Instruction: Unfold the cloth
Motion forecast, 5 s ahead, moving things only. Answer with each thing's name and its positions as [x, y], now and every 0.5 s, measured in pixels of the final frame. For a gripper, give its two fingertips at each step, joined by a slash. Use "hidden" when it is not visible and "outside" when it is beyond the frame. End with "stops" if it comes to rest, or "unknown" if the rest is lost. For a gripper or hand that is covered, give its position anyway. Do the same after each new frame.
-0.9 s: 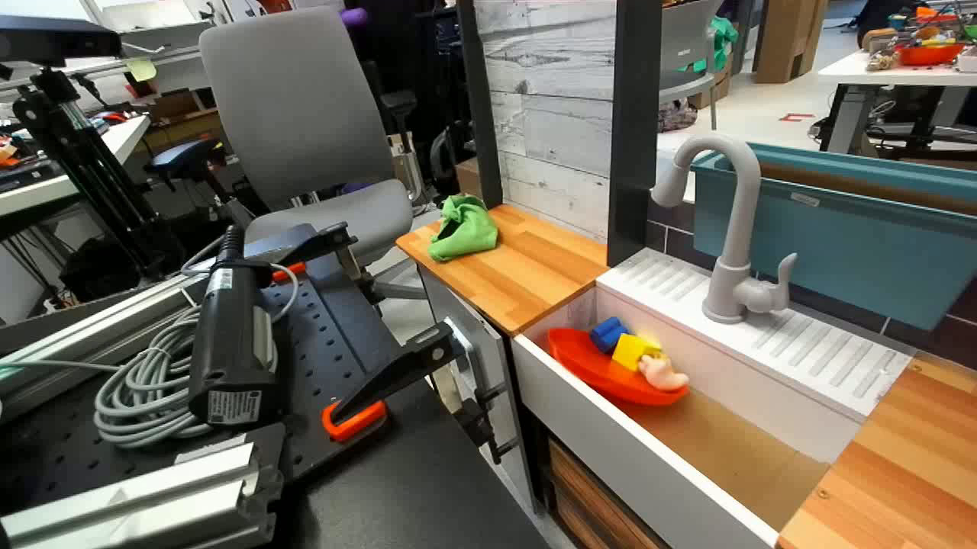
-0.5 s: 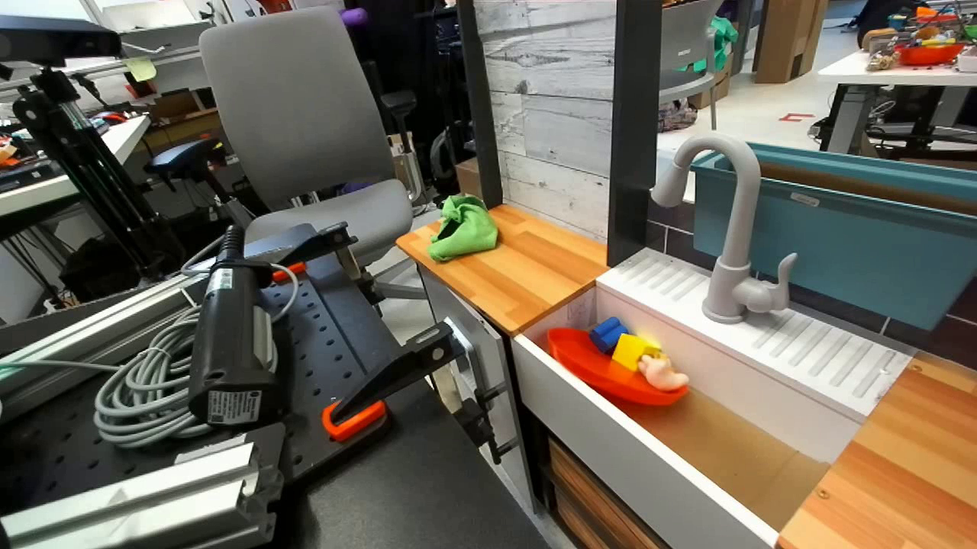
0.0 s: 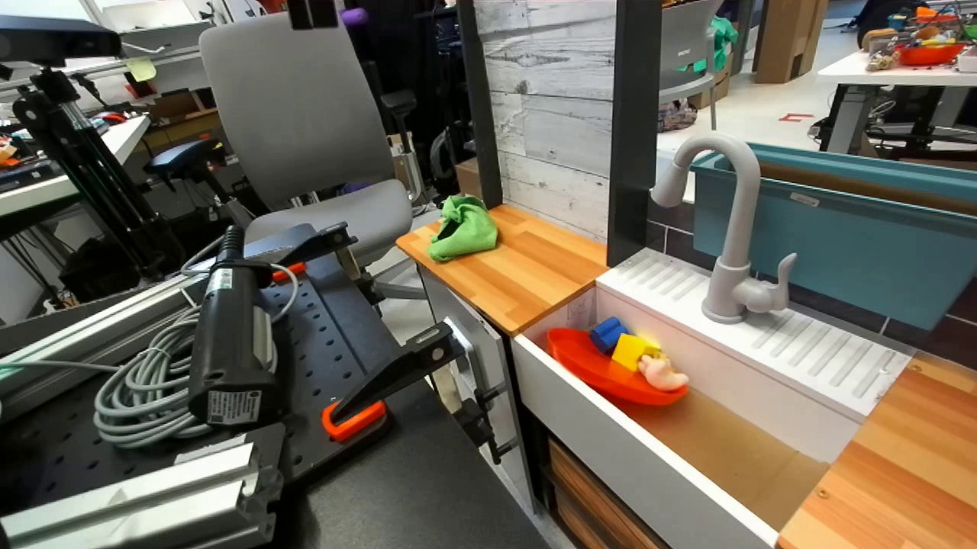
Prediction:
green cloth: [463, 229] [463, 229] [463, 229] [463, 229] [463, 229] [462, 229] [462, 230] [461, 231] [458, 229] [452, 223] [431, 188]
gripper: [329, 28]/[308, 31] [422, 114]/[393, 106] [447, 163]/[420, 151] [453, 174]/[425, 162] [455, 207]/[425, 194] [462, 213]/[430, 202] [465, 221]/[433, 210] [462, 224]/[441, 216] [449, 223]/[446, 222] [442, 209]/[440, 208] [419, 151]/[417, 151]

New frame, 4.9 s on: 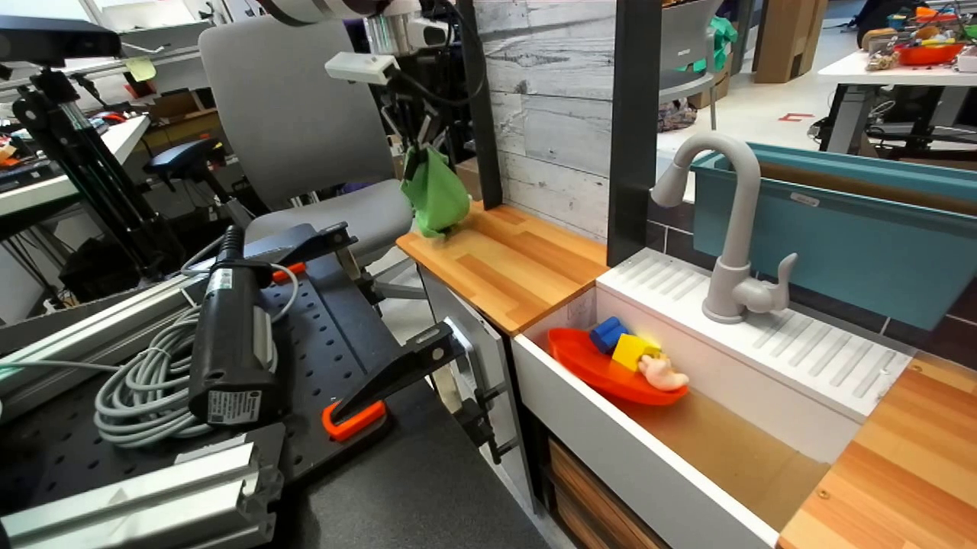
green cloth: [435, 192] [408, 158] [426, 158] [445, 174] [462, 200] [478, 226] [495, 215] [507, 227] [502, 242] [497, 239] [495, 237]
gripper: [424, 160]/[422, 160] [390, 103]/[388, 103] [396, 88]/[394, 87] [433, 102]/[431, 101] [452, 148]/[451, 147] [453, 177]/[451, 176] [476, 152]/[474, 151] [494, 176]/[493, 174] [479, 216]/[477, 216] [466, 220]/[464, 220] [476, 221]/[460, 215]

